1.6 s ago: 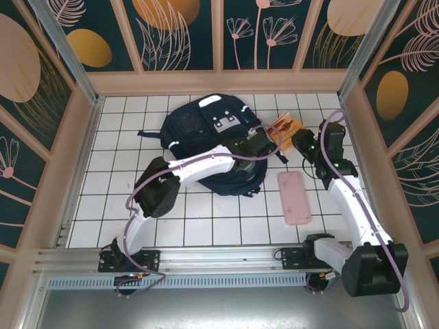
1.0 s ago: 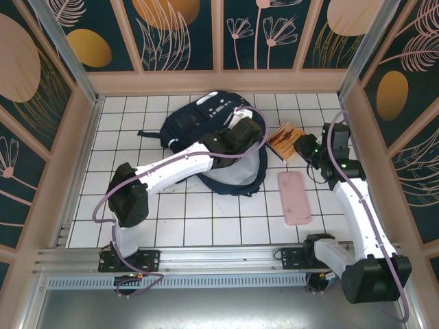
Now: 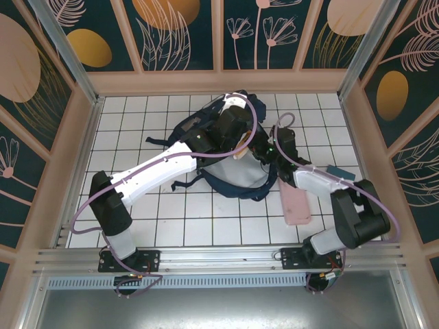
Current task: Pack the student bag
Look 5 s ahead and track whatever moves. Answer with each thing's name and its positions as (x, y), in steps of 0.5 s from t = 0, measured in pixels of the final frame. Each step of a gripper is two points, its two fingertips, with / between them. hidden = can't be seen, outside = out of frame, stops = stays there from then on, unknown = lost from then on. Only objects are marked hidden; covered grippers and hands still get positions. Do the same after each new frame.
navy backpack: (228, 144) (227, 144) (226, 144) (219, 144) (209, 144) (203, 146) (202, 145) (202, 143) (201, 142) stops
left gripper: (245, 121)/(243, 123) (243, 121)/(241, 123) (241, 121)/(239, 123) (233, 128)/(231, 130) (224, 135)/(222, 137) (219, 139)/(217, 141) (209, 153)/(207, 155) (198, 166)/(197, 170) (191, 177)/(191, 181) (198, 179)/(197, 183) (198, 179)/(196, 183)
right gripper: (249, 140)/(248, 143) (245, 140)/(244, 144) (247, 140)/(246, 145) (266, 141)/(264, 147) (259, 148)/(257, 153) (258, 139)/(256, 144) (251, 140)/(248, 146) (244, 141)/(240, 147) (239, 141)/(235, 147) (242, 134)/(238, 140) (242, 133)/(239, 138)

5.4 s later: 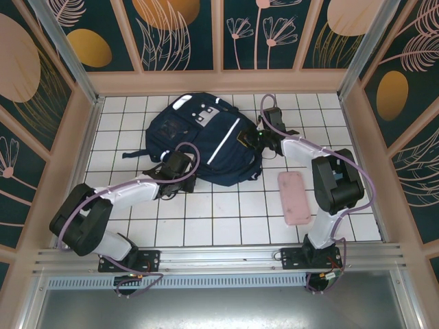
left gripper: (196, 178)/(195, 182) (202, 178)/(201, 182) (208, 179)/(207, 183) (195, 174)/(196, 177) (170, 164)/(173, 167) (171, 160)/(174, 164) (168, 167)/(171, 170) (167, 172)/(169, 175) (170, 171)/(172, 174) (172, 169)/(174, 172) (171, 162)/(173, 165)
right gripper: (241, 133)/(238, 138) (241, 133)/(238, 139) (241, 133)/(237, 140) (221, 150)/(219, 157) (189, 178)/(189, 185) (179, 173)/(178, 178) (169, 168)/(167, 172) (167, 168)/(165, 172) (197, 177)/(197, 181) (222, 185)/(222, 189) (222, 188)/(224, 192)

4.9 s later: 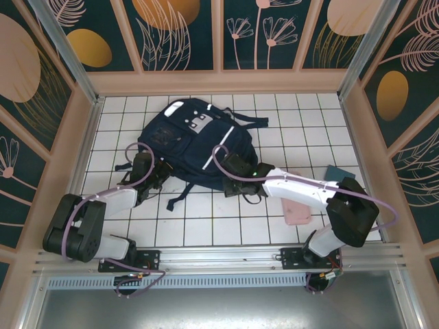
navy backpack: (199, 144) (210, 144) (214, 145) (214, 145) (214, 145) (215, 145) (210, 145) (206, 146) stops
left gripper: (169, 165)/(172, 168) (175, 150)/(178, 152) (176, 158)/(180, 162) (181, 168)/(185, 173) (186, 169)/(189, 173) (187, 171)/(189, 173) (181, 171)/(184, 175) (176, 172)/(180, 176) (172, 173)/(176, 177) (175, 177)/(179, 180) (174, 182)/(176, 185)
right gripper: (224, 187)/(226, 191) (213, 190)/(215, 194) (206, 189)/(208, 193) (205, 188)/(206, 192) (209, 189)/(211, 193) (216, 192)/(217, 196) (213, 190)/(214, 194) (210, 188)/(211, 192) (207, 186)/(208, 190) (209, 188)/(210, 192) (224, 186)/(225, 190)

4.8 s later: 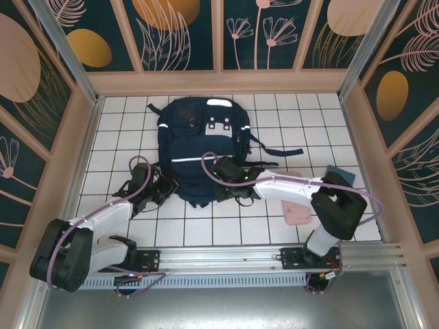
left gripper: (175, 182)/(177, 185) (173, 182)/(175, 184) (170, 178)/(172, 181) (167, 169)/(169, 173) (172, 168)/(177, 173) (170, 173)/(174, 177) (171, 178)/(174, 181) (168, 181)/(171, 183) (171, 176)/(174, 179) (180, 163)/(183, 168) (188, 150)/(191, 157)
right gripper: (217, 193)/(218, 197) (236, 177)/(236, 181) (237, 173)/(238, 178) (232, 174)/(233, 179) (223, 176)/(225, 181) (218, 176)/(220, 180) (219, 175)/(221, 180) (228, 171)/(230, 176) (234, 163)/(234, 168) (239, 157)/(239, 161) (244, 150)/(243, 154)

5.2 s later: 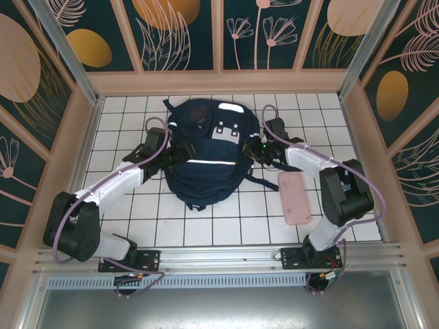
left gripper: (191, 145)/(195, 153) (195, 142)/(198, 149) (198, 138)/(201, 145) (201, 136)/(203, 142) (203, 134)/(206, 140) (205, 134)/(207, 139) (203, 133)/(205, 138) stops
right gripper: (246, 147)/(245, 151) (246, 145)/(245, 149) (246, 142)/(245, 146) (244, 141)/(244, 146) (239, 143)/(241, 148) (237, 147)/(239, 152) (236, 155)/(239, 160) (236, 162)/(239, 167) (235, 169)/(238, 174) (224, 180)/(228, 185) (232, 172)/(235, 177)

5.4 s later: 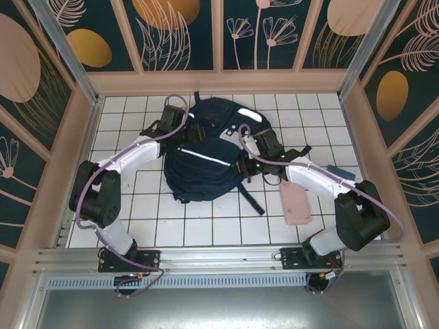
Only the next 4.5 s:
navy backpack: (214, 147) (221, 144) (223, 143) (223, 143) (225, 142) stops
left gripper: (202, 128)/(204, 137) (216, 158)/(210, 167) (215, 169)/(205, 177) (214, 168)/(205, 173) (213, 164)/(209, 166) (217, 157)/(213, 159) (218, 152)/(215, 156) (220, 148)/(217, 151) (221, 149)/(218, 152) (220, 154)/(217, 157)
right gripper: (238, 165)/(240, 171) (248, 155)/(249, 160) (250, 153)/(251, 157) (251, 152)/(252, 157) (251, 154)/(252, 160) (242, 162)/(244, 174) (225, 168)/(228, 179) (239, 155)/(237, 167) (249, 143)/(248, 156) (243, 140)/(250, 155)

